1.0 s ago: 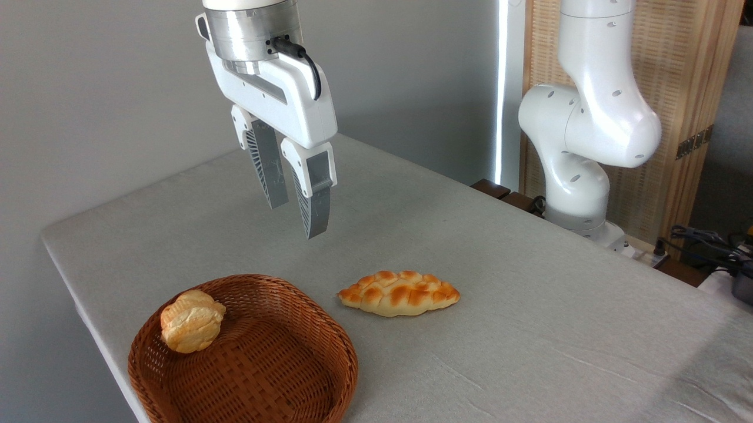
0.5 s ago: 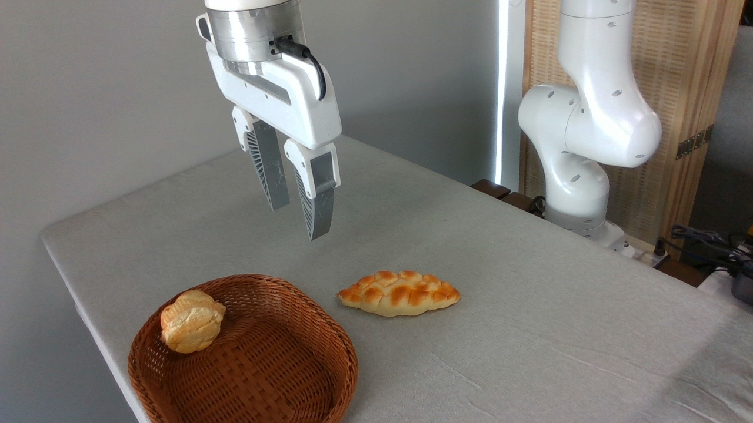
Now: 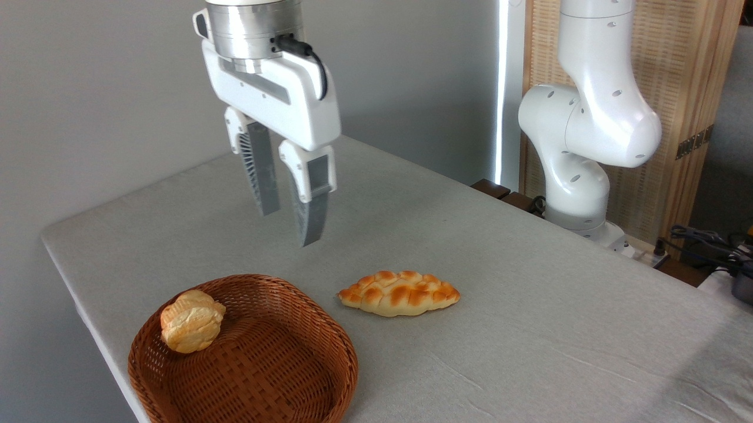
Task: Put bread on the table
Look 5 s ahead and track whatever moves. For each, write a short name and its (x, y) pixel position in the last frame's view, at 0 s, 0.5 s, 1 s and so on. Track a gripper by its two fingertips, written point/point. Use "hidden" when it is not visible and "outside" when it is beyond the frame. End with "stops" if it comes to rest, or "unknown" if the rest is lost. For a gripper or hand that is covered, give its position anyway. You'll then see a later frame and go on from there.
round bread roll: (192, 321) (192, 321) (192, 321) (192, 321) (191, 320) (189, 318) (202, 304) (288, 243) (314, 257) (311, 254) (323, 260)
robot gripper: (271, 213)/(311, 243) (187, 258)/(213, 297) (181, 274)/(201, 313) (182, 287)/(201, 325) (187, 300)/(202, 328) (191, 305)/(198, 315) (203, 290)/(211, 300) (286, 233)/(296, 239) (313, 249)/(324, 255) (305, 244)/(332, 262) (316, 242)/(352, 271)

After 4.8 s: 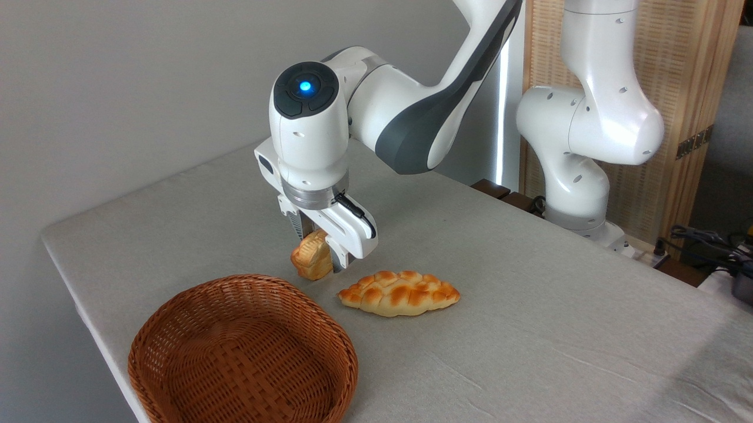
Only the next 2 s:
round bread roll: (314, 255) (335, 268) stops
robot gripper: (305, 243)/(341, 270) (332, 241)/(369, 273) (309, 215)/(352, 248) (278, 224)/(325, 250) (271, 217)/(318, 243)

